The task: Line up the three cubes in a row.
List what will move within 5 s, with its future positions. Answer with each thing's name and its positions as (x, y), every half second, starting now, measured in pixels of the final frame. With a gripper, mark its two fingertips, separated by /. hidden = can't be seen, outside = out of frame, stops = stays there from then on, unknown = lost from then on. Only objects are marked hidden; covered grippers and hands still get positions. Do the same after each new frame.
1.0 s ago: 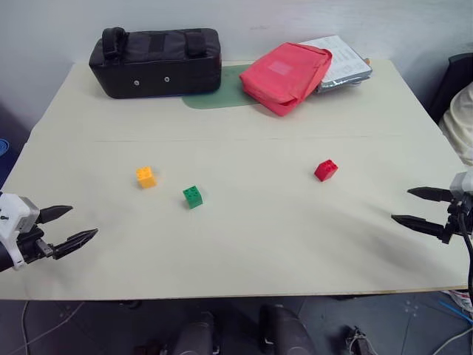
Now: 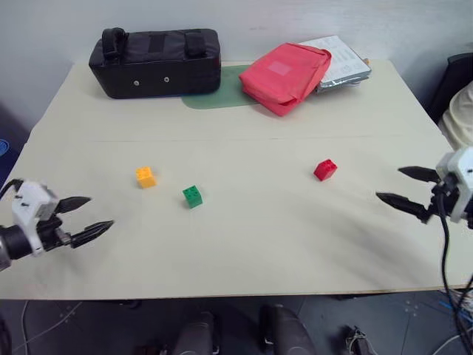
red cube: (326, 170) (326, 170) (326, 170) (317, 186) (301, 222) (289, 251) stops
green cube: (193, 197) (193, 197) (193, 197) (194, 196) (196, 196) (197, 195) (198, 195) (200, 195) (199, 195) (200, 195) (204, 202)
left gripper: (92, 198)/(115, 221) (151, 179)/(166, 208) (190, 170)/(200, 204) (209, 174)/(213, 211) (215, 192)/(213, 232) (220, 206)/(214, 248) (154, 213)/(162, 247) (87, 220)/(110, 246) (160, 189)/(178, 215) (196, 180)/(209, 201) (206, 194)/(212, 208)
right gripper: (397, 169)/(375, 194) (365, 157)/(346, 174) (338, 160)/(325, 171) (317, 176)/(309, 189) (296, 211)/(295, 229) (278, 235)/(282, 266) (315, 207)/(315, 239) (353, 178)/(348, 212) (337, 184)/(333, 219) (329, 184)/(325, 220) (328, 186)/(324, 223)

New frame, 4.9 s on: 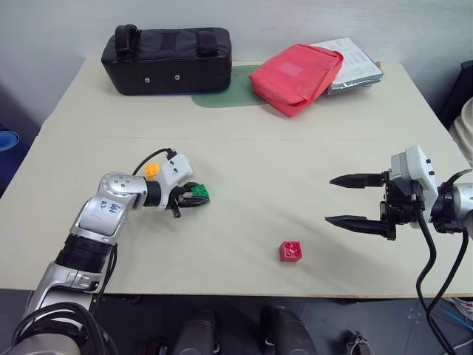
green cube: (200, 195) (221, 233) (228, 241) (228, 242) (224, 244) (225, 244) (227, 243) stops
yellow cube: (153, 174) (155, 173) (158, 172) (159, 172) (153, 174) (154, 173) (156, 172) (155, 172) (156, 177) (167, 209) (169, 236)
left gripper: (200, 186)/(209, 200) (227, 225)/(224, 243) (235, 233)/(231, 253) (237, 234)/(234, 259) (192, 221)/(195, 253) (118, 217)/(135, 243) (104, 192)/(124, 214) (140, 170)/(151, 189) (157, 169)/(163, 183) (172, 200)/(170, 216) (177, 227)/(171, 247)
right gripper: (329, 182)/(324, 218) (322, 204)/(323, 245) (320, 211)/(321, 252) (318, 214)/(319, 255) (313, 203)/(316, 245) (305, 191)/(309, 233) (300, 189)/(303, 230) (304, 192)/(303, 234) (306, 197)/(304, 239) (308, 213)/(311, 258) (323, 225)/(326, 266)

